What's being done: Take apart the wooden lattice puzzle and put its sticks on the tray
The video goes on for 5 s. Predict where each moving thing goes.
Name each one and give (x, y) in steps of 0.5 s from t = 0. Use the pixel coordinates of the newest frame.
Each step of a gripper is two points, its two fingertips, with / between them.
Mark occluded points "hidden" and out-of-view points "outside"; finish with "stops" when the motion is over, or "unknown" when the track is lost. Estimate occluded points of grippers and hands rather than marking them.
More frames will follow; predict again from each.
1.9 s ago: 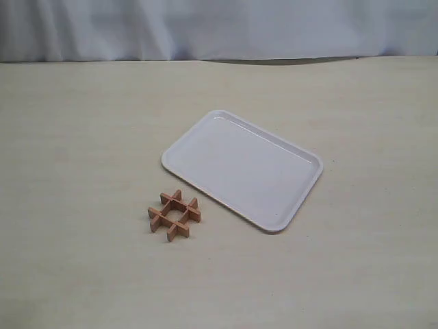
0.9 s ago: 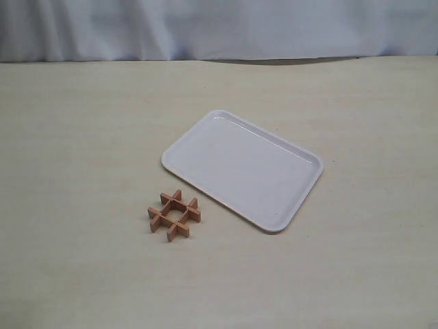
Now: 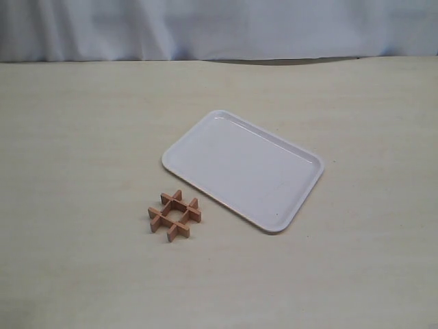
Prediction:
notched wooden stick: (168, 221) (168, 221) (168, 221) (168, 221) (168, 221) (168, 221) (167, 220) (165, 218) (159, 168) (236, 144) (262, 154)
robot's right gripper: outside outside (298, 203)/(301, 200) (210, 247)/(212, 243) (174, 239)/(188, 215) (176, 245)/(190, 225) (173, 244)/(186, 223) (178, 231)/(181, 227) (168, 184)/(170, 181) (249, 152)/(252, 150) (257, 167)/(273, 157)

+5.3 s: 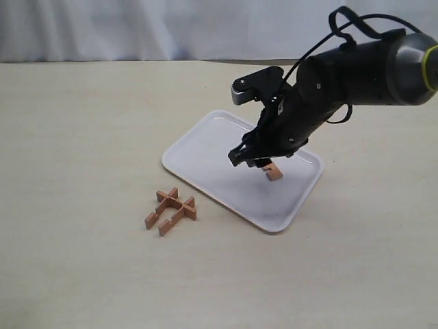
notched wooden stick: (177, 205) (177, 205) (177, 205) (177, 205) (179, 193) (223, 135) (250, 161) stops
robot's right gripper: (246, 163)/(271, 150) (178, 218)/(198, 193) (182, 230)/(200, 205) (190, 218)/(197, 208) (193, 208)/(196, 205) (241, 143)/(245, 140) (219, 165)/(252, 144) (164, 213)/(196, 170) (167, 236)/(203, 194) (160, 235)/(195, 194) (162, 232)/(192, 197)

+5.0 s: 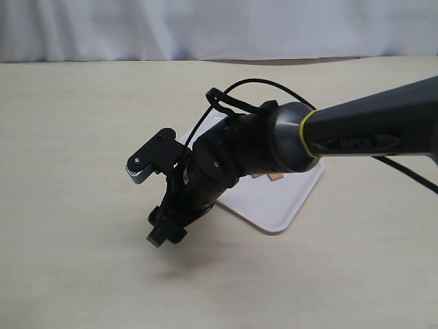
robot's right gripper: (162, 232)/(192, 197) (163, 232)/(192, 196) (162, 213)/(191, 175) (205, 160)/(238, 137) (191, 181)/(231, 146) (151, 221)/(190, 177) (150, 224)/(187, 179) (147, 222)/(184, 177) (151, 231)/(186, 185) (153, 223)/(180, 187) (146, 172)/(178, 137)

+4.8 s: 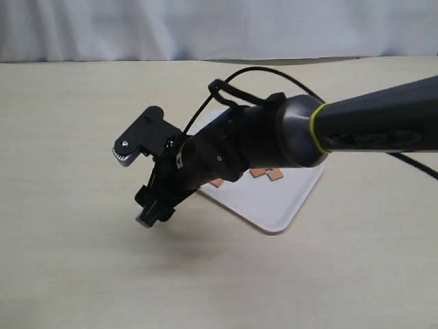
robot's right gripper: (146, 205)/(174, 168) (180, 145)/(214, 123) (191, 149)/(232, 126) (214, 132)/(236, 121) (284, 218)/(286, 217) outside outside outside outside outside outside

